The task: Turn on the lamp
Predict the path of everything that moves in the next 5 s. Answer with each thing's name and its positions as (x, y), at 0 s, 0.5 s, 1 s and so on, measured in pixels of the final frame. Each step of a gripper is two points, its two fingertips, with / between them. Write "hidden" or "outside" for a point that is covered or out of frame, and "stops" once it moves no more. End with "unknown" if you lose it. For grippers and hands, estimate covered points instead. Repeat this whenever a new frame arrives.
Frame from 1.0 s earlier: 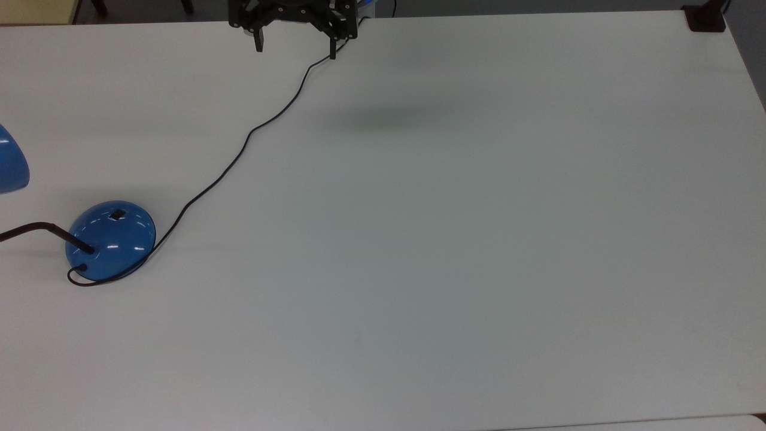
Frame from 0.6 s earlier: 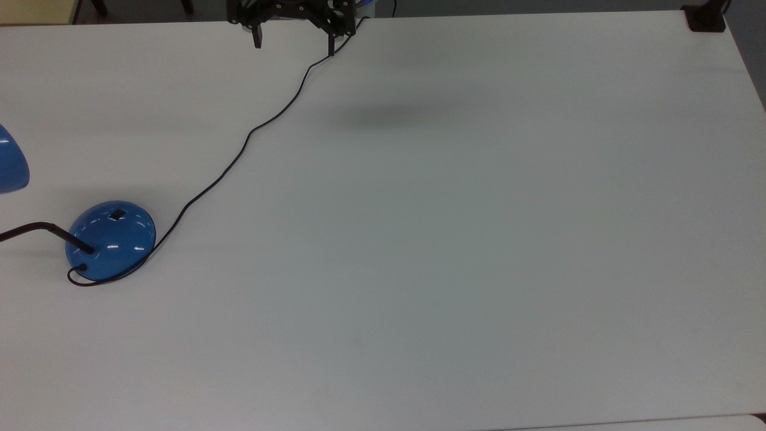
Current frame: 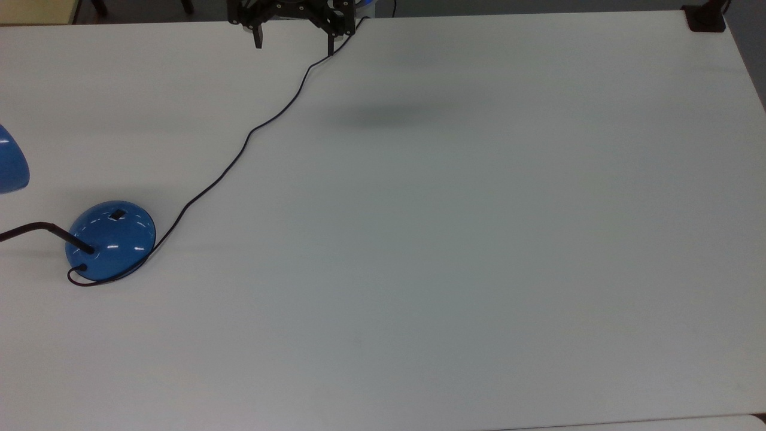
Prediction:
gripper: (262, 42)/(328, 48) (277, 49)/(313, 51) (295, 52)/(296, 52) (294, 53)/(295, 53) (275, 53)/(275, 53) (250, 62)/(251, 63) (202, 84)/(203, 84) (174, 144)/(175, 144) (138, 184)/(138, 184) (126, 202)/(127, 202) (118, 208)/(119, 208)

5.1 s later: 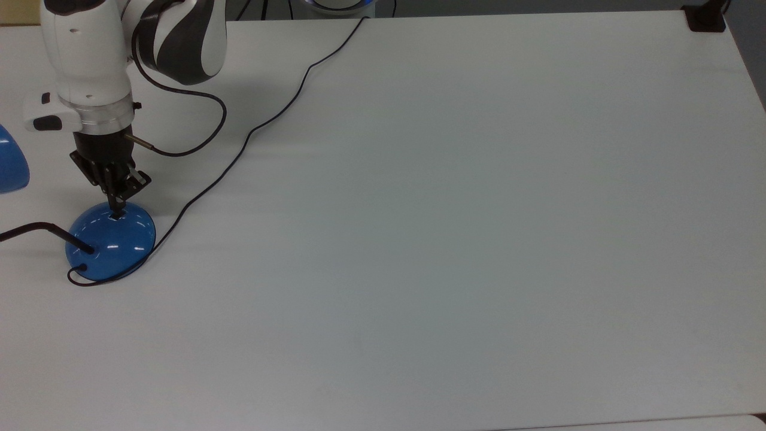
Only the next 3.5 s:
gripper: (119, 208)/(119, 208) (114, 214)/(115, 215) (116, 215)/(116, 216) (111, 221)/(112, 221) (105, 212)/(106, 212) (203, 155)/(203, 155) (289, 94)/(290, 94) (293, 73)/(316, 74)

